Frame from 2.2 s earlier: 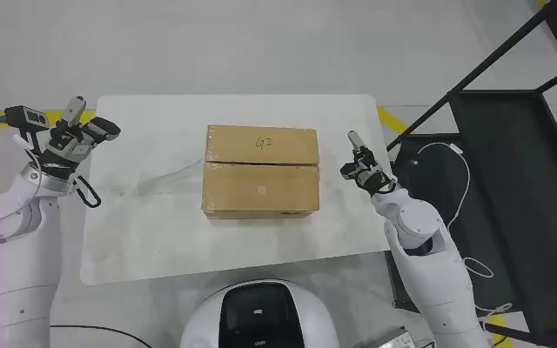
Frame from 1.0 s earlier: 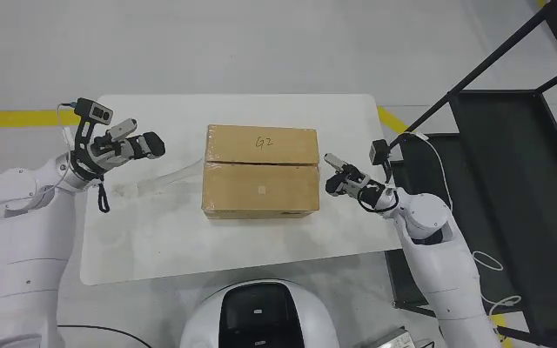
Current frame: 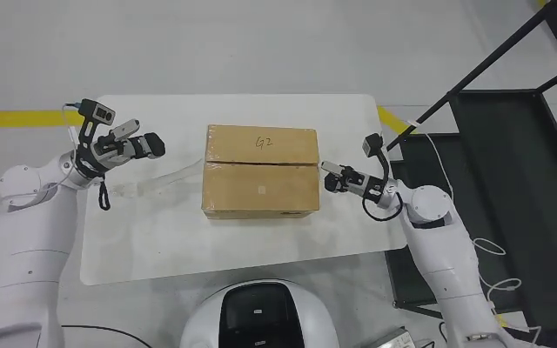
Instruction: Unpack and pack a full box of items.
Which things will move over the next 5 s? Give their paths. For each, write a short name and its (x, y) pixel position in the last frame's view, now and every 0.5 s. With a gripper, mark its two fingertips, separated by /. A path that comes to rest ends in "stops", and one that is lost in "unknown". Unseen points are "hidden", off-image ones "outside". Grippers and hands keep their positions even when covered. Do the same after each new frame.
cardboard box: (261, 171) (257, 171) (256, 171) (256, 171) (255, 184) (256, 183) (258, 183) (259, 186) (259, 184) (259, 177) (259, 173)
robot's left gripper: (166, 140)/(134, 123) (165, 142)/(132, 125) (161, 141)/(125, 125) (159, 139)/(121, 122) (164, 143)/(127, 126) (180, 150)/(148, 134) (195, 164)/(165, 146) (213, 185)/(195, 161) (217, 159)/(203, 134) (221, 107)/(198, 75) (222, 104)/(200, 72)
robot's right gripper: (324, 163)/(324, 178) (312, 160)/(311, 176) (317, 163)/(312, 178) (323, 161)/(308, 178) (299, 220)/(292, 232) (280, 227)/(293, 232) (293, 208)/(306, 215) (322, 208)/(313, 221) (338, 200)/(322, 215) (339, 192)/(322, 207) (339, 191)/(322, 207)

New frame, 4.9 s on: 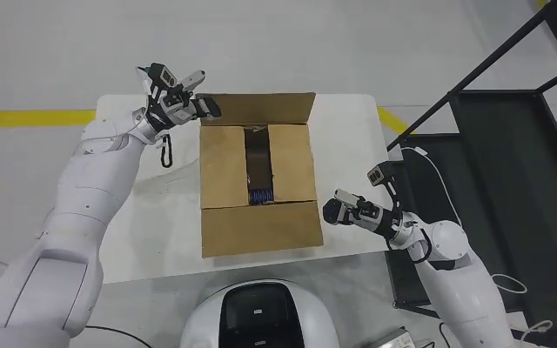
cardboard box: (259, 174) (259, 169) (259, 173) (259, 173) (258, 170) (258, 170) (257, 170) (254, 169) stops
robot's left gripper: (222, 104)/(200, 72) (222, 93)/(210, 58) (204, 100)/(206, 64) (194, 102)/(197, 69) (159, 89)/(135, 57) (172, 134)/(150, 109) (175, 138)/(154, 115) (177, 136)/(162, 116) (146, 107)/(106, 86) (162, 133)/(136, 108) (175, 154)/(174, 129)
robot's right gripper: (339, 191)/(322, 207) (339, 191)/(322, 207) (339, 191)/(322, 207) (336, 191)/(320, 206) (272, 182)/(283, 195) (244, 171)/(266, 183) (245, 171)/(267, 183) (228, 172)/(251, 184) (192, 165)/(208, 181) (148, 195)/(182, 196) (176, 179)/(198, 183)

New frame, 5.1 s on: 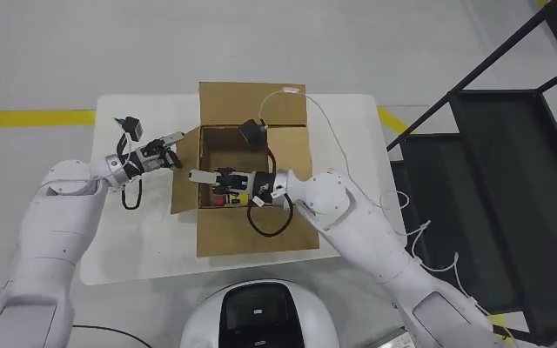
robot's left gripper: (183, 158)/(182, 133) (199, 154)/(191, 127) (218, 128)/(209, 96) (249, 134)/(254, 106) (264, 147)/(280, 125) (275, 153)/(298, 135) (302, 139)/(306, 110) (289, 118)/(281, 89) (226, 115)/(214, 98) (198, 133)/(172, 112) (172, 131)/(140, 115)
robot's right gripper: (192, 175)/(211, 179) (246, 170)/(255, 177) (278, 168)/(282, 182) (298, 167)/(297, 184) (289, 168)/(290, 185) (276, 181)/(280, 198) (260, 195)/(268, 207) (323, 164)/(326, 181) (329, 159)/(339, 183) (315, 156)/(329, 178) (266, 156)/(304, 157)

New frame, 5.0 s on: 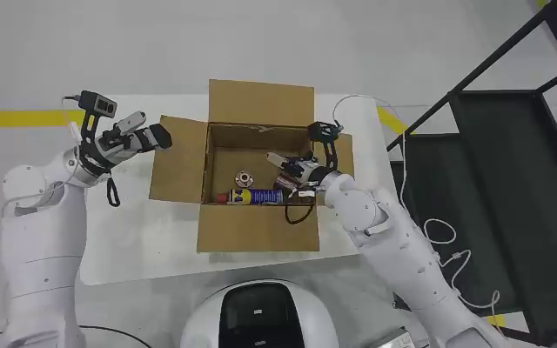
robot's right gripper: (266, 156)/(304, 157) (247, 160)/(290, 156) stops

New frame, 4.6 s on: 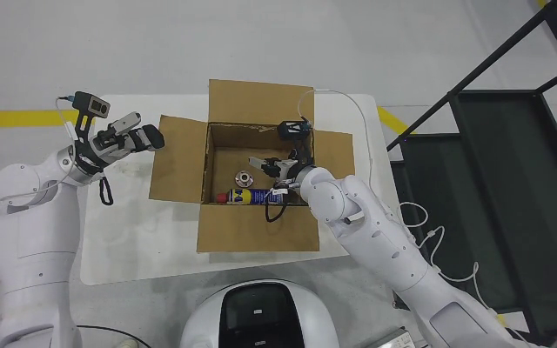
small dark brown cylinder: (286, 184) hidden hidden (286, 184) (286, 184) (287, 185) (288, 185) (290, 185) (278, 172) (274, 168) (278, 177)
robot's right gripper: (247, 160)/(290, 156) (247, 161)/(289, 157) (254, 184)/(290, 158) (258, 186)/(293, 159) (264, 192)/(293, 162) (266, 192)/(293, 164) (271, 191)/(292, 169) (277, 189)/(288, 177) (264, 175)/(274, 165) (259, 168)/(270, 158) (262, 186)/(287, 161)

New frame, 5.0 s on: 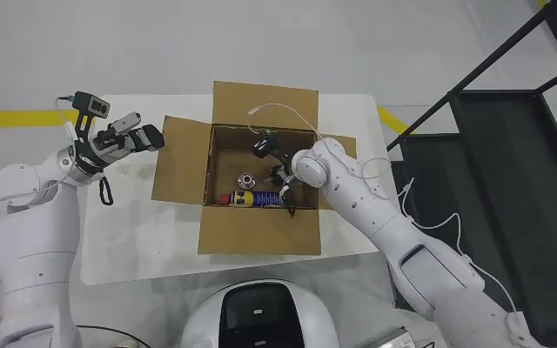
small dark brown cylinder: (278, 177) (280, 178) (285, 176) (289, 173) (298, 169) (349, 161) (377, 160) (370, 165) (366, 167) hidden hidden
robot's left gripper: (165, 132)/(135, 116) (165, 132)/(135, 116) (165, 132)/(135, 116) (159, 128)/(129, 110) (148, 123)/(114, 104) stops
robot's right gripper: (262, 186)/(287, 161) (263, 191)/(290, 165) (266, 178)/(277, 168) (282, 178)/(294, 164) (292, 172)/(305, 160) (350, 145)/(365, 139) (371, 156)/(385, 155) (362, 162)/(376, 162) (355, 147)/(391, 150) (320, 163)/(354, 136) (303, 172)/(335, 141)

